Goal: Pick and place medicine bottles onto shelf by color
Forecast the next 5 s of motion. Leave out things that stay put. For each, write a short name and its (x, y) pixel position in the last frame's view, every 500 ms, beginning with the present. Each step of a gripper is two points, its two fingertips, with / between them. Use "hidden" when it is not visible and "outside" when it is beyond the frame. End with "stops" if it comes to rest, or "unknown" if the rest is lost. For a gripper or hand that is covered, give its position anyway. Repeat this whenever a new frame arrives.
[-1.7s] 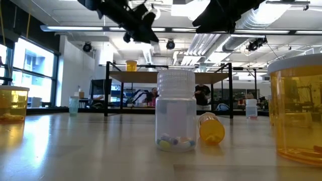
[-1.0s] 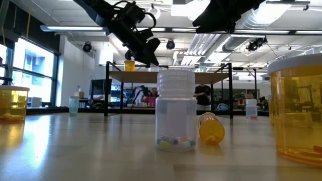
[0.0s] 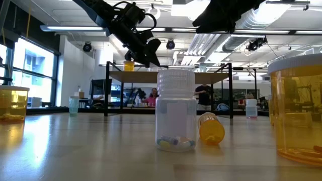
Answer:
slim amber pill bottle: (275, 111) (275, 111) (275, 111) (275, 111) (275, 111) (275, 111) (275, 111) (275, 111) (275, 111) (270, 107) (254, 95)
robot's left gripper: (152, 66)/(158, 65) (148, 49)/(154, 47) (133, 35)/(137, 31) (135, 39)/(136, 33) (135, 34)/(135, 26) (135, 35)/(134, 26) (135, 35)/(134, 26) (134, 35)/(134, 27) (134, 35)/(134, 27) stops
robot's right gripper: (193, 25)/(195, 31) (193, 25)/(196, 31) (201, 16)/(203, 24) (224, 16)/(225, 26) (248, 28)/(254, 35) (268, 65)/(276, 69) (267, 84)/(274, 87) (263, 93)/(270, 96) (268, 99)/(276, 102) (269, 99)/(273, 101) (254, 89)/(258, 93)

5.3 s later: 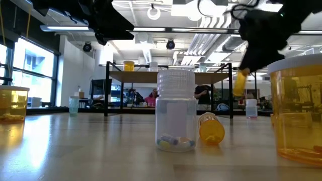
slim amber pill bottle: (241, 82) (215, 51) (192, 46) (182, 57) (181, 64) (180, 67) (179, 67) (181, 67) stops
robot's left gripper: (134, 37)/(134, 29) (134, 37)/(134, 29) (133, 39)/(133, 32) (133, 39)/(133, 32) (133, 39)/(133, 32) (133, 39)/(133, 32) (133, 39)/(132, 32) (133, 39)/(132, 32) (133, 39)/(132, 32) (122, 41)/(121, 33) (103, 44)/(100, 36)
robot's right gripper: (238, 68)/(240, 73) (210, 33)/(214, 37) (188, 39)/(192, 41) (178, 54)/(181, 56) (179, 60)/(182, 62) (177, 64)/(181, 66) (177, 65)/(181, 67) (178, 67)/(184, 69) (176, 53)/(182, 56) (187, 38)/(191, 40) (207, 39)/(209, 42)

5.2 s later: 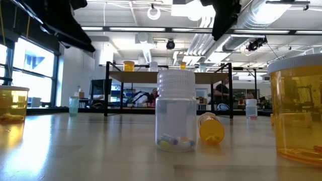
robot's left gripper: (94, 51)/(91, 44) (85, 59)/(82, 53) (83, 60)/(79, 54) (83, 62)/(80, 57) (61, 72)/(48, 61) (44, 74)/(25, 62) (29, 73)/(11, 64) (26, 77)/(10, 72) (26, 77)/(11, 71) (19, 83)/(3, 78) (22, 91)/(8, 91)
robot's right gripper: (213, 37)/(215, 41) (227, 47)/(229, 51) (228, 57)/(230, 59) (228, 56)/(230, 59) (226, 55)/(229, 58) (225, 55)/(227, 57) (224, 54)/(226, 57) (224, 54)/(226, 57) (223, 54)/(225, 56) (220, 52)/(223, 55) (220, 52)/(222, 55)

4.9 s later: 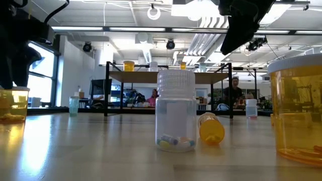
wide amber pill bottle: (12, 104) (12, 104) (12, 104) (71, 56) (110, 31) (123, 40) (126, 55) (127, 64) stops
robot's left gripper: (23, 89)/(8, 88) (22, 93)/(9, 94) (22, 93)/(10, 93) (75, 52)/(68, 47) (108, 28)/(110, 25) (120, 36)/(123, 34) (124, 57)/(127, 57) (124, 61)/(127, 61) (124, 62)/(127, 62) (124, 63)/(128, 62) (125, 47)/(129, 46)

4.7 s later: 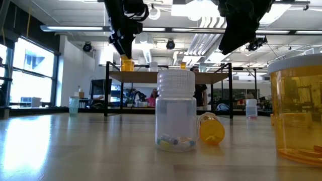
clear bottle with colorful pills: (176, 111) (176, 111) (176, 111) (176, 111) (176, 111) (176, 111) (176, 111) (177, 111) (183, 111) (181, 99) (174, 80)
robot's left gripper: (125, 60)/(129, 59) (123, 42)/(127, 40) (117, 43)/(118, 39) (121, 39)/(118, 31) (119, 37)/(114, 26) (117, 33)/(112, 23) (117, 33)/(111, 23) (117, 34)/(112, 24) (118, 34)/(113, 24) (117, 34)/(112, 25) (110, 41)/(104, 33)
robot's right gripper: (219, 50)/(222, 55) (220, 49)/(223, 55) (216, 33)/(216, 41) (204, 35)/(196, 45) (193, 27)/(179, 44) outside (187, 37)/(160, 57) (186, 64)/(160, 79) (185, 92)/(160, 99) (188, 98)/(168, 102) (173, 70)/(160, 74)

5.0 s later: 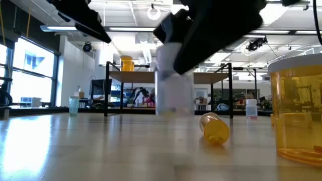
clear bottle with colorful pills: (174, 80) (135, 28) hidden (144, 27) (147, 37) (149, 49) (152, 61) (154, 65) stops
robot's left gripper: (110, 41)/(104, 33) (101, 31)/(93, 23) (101, 29)/(93, 20) (100, 30)/(93, 21) (99, 31)/(91, 21) (99, 31)/(91, 21) (99, 31)/(91, 21) (99, 31)/(91, 21) (98, 32)/(90, 22) (86, 45)/(79, 37) (54, 57)/(40, 48)
robot's right gripper: (173, 70)/(160, 74) (133, 22)/(131, 25) outside (142, 7)/(143, 10) (149, 49)/(152, 51) (150, 58)/(152, 60) (149, 63)/(152, 65) (149, 64)/(154, 66) (152, 53)/(157, 56) (163, 27)/(165, 33) (167, 14)/(166, 22)

